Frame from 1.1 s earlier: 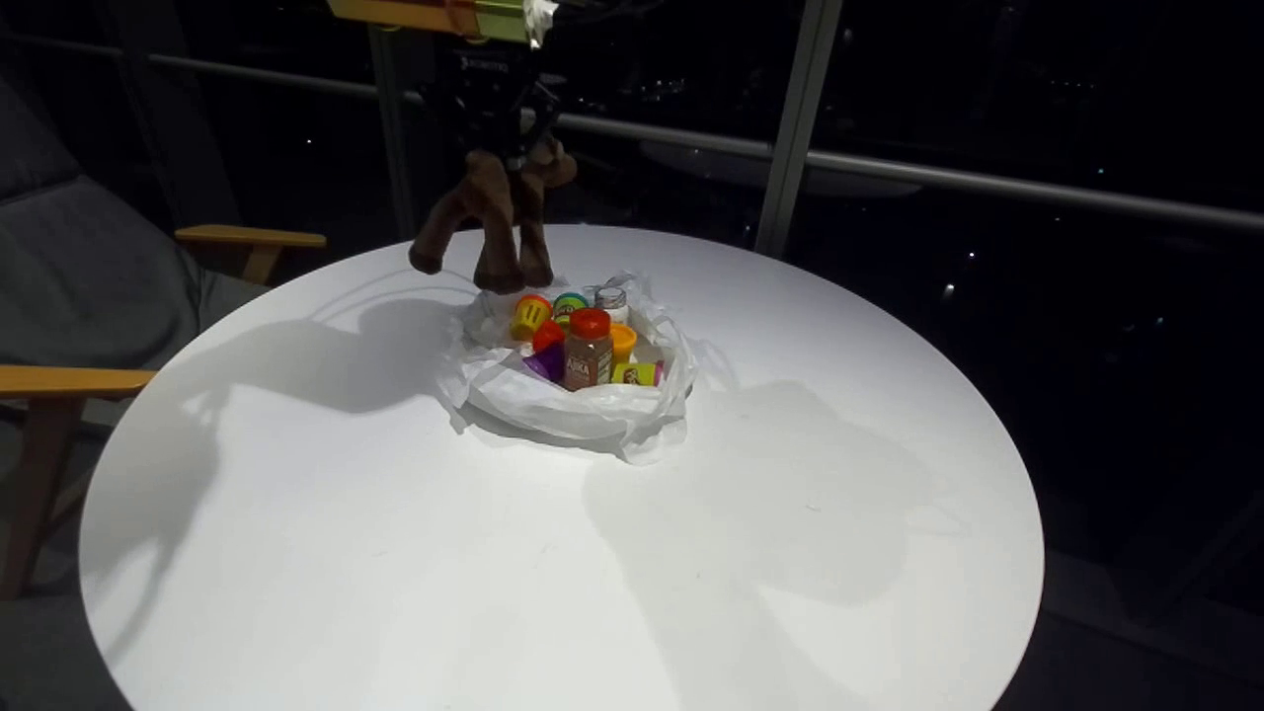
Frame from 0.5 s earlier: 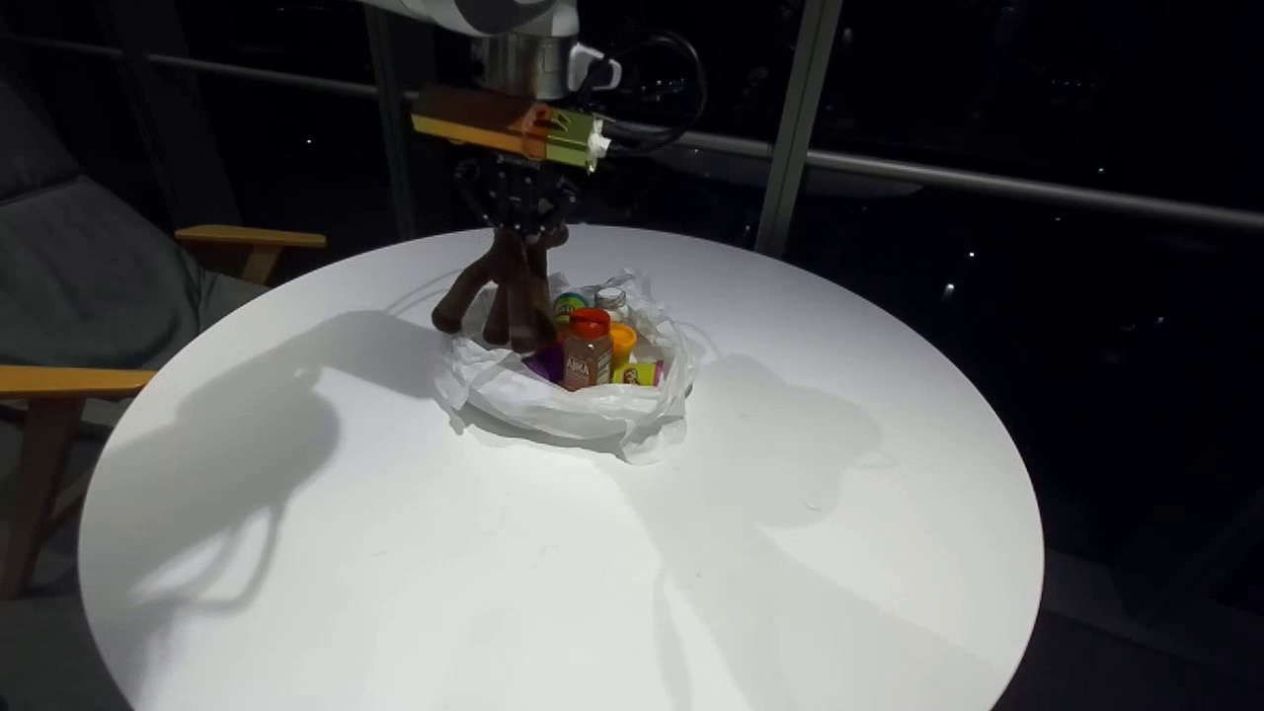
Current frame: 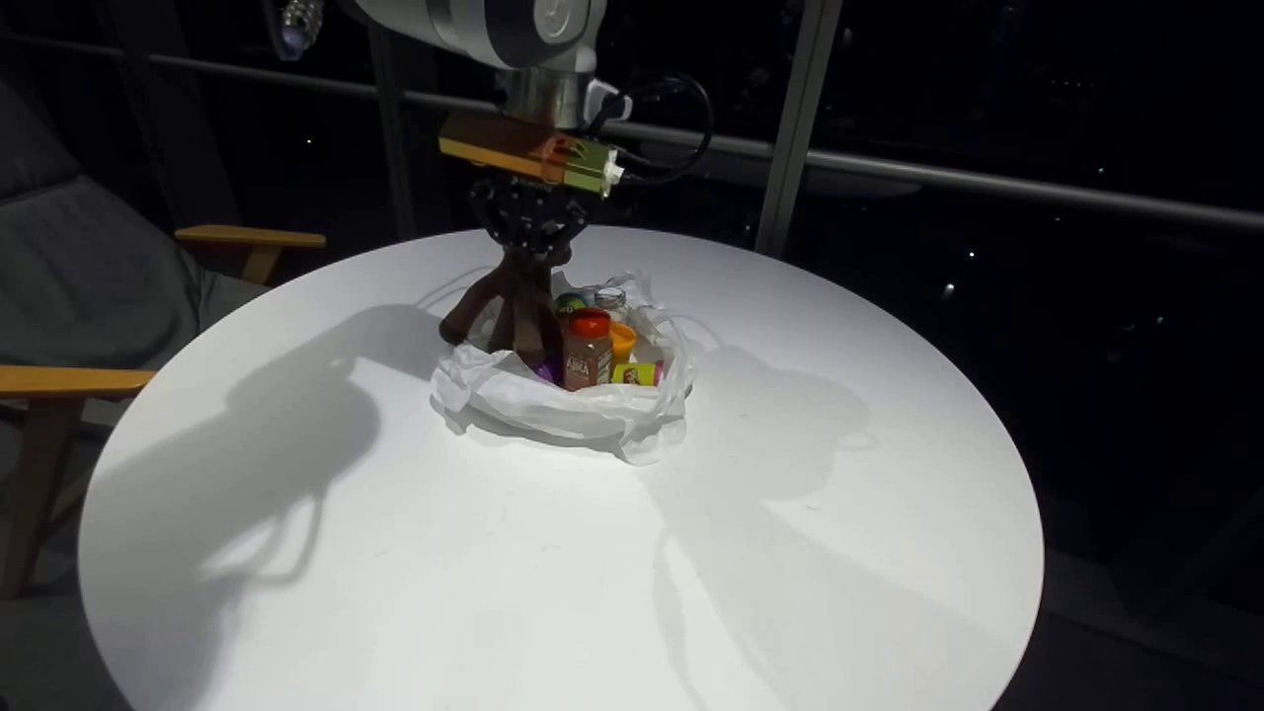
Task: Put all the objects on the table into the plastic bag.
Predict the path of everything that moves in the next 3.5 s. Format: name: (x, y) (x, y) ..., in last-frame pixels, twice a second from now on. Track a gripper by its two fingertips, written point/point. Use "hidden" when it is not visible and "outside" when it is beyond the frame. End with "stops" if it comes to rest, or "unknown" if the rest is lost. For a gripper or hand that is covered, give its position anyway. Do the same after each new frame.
brown plush animal toy: (517, 308) (503, 282) (527, 287) (535, 303) (530, 325) (526, 346) stops
gripper: (529, 277)/(519, 275) (513, 260)/(505, 257) (539, 256)/(530, 253) (561, 302)/(552, 301) (544, 321)/(535, 319) (539, 337)/(515, 333) (529, 313)/(454, 294) (501, 222)/(409, 190)

